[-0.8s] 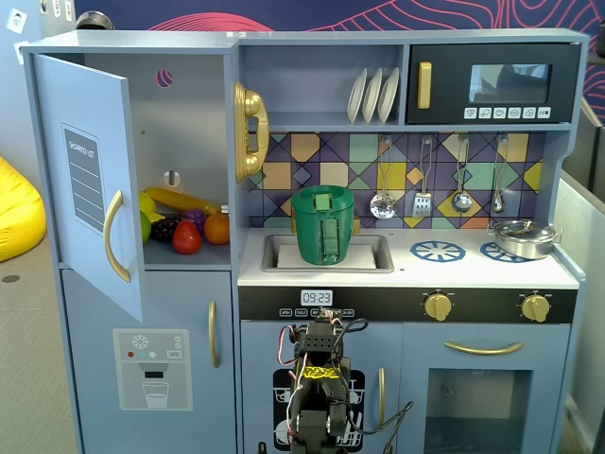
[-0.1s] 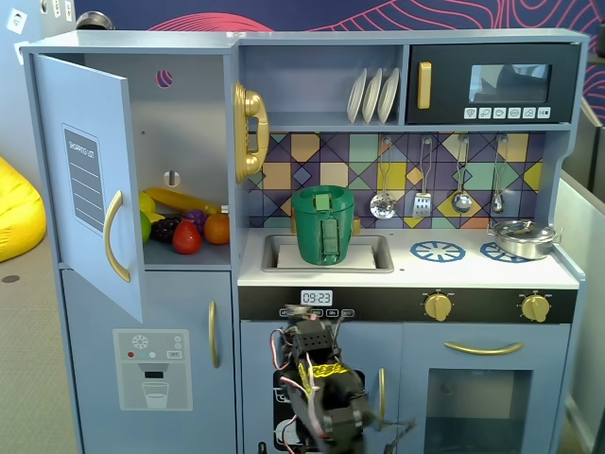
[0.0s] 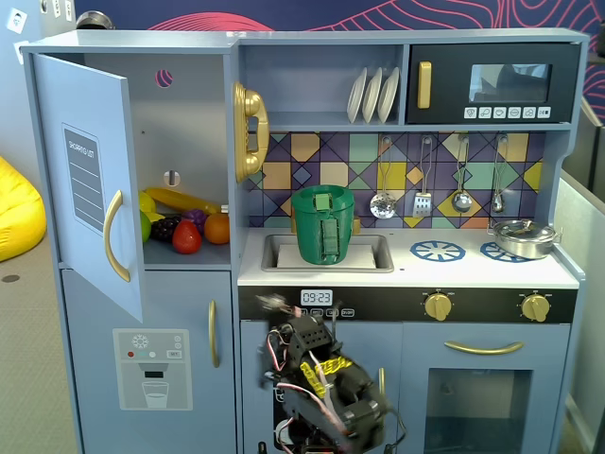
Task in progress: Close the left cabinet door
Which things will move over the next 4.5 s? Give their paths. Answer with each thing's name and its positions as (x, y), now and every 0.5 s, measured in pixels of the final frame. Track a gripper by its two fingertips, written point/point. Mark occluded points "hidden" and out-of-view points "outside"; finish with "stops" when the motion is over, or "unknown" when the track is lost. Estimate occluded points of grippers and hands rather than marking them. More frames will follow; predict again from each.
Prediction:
blue cabinet door with shopping list: (90, 180) (90, 180) (93, 179) (108, 173) (123, 167) (133, 162) stops
black robot gripper: (260, 348)/(266, 368) (164, 344)/(166, 362) (92, 333)/(91, 349) (117, 297)/(114, 311) (143, 260)/(136, 273) (172, 241)/(164, 252) (230, 274)/(227, 290) (286, 324)/(287, 341) (320, 359)/(320, 370) (315, 358)/(315, 369)

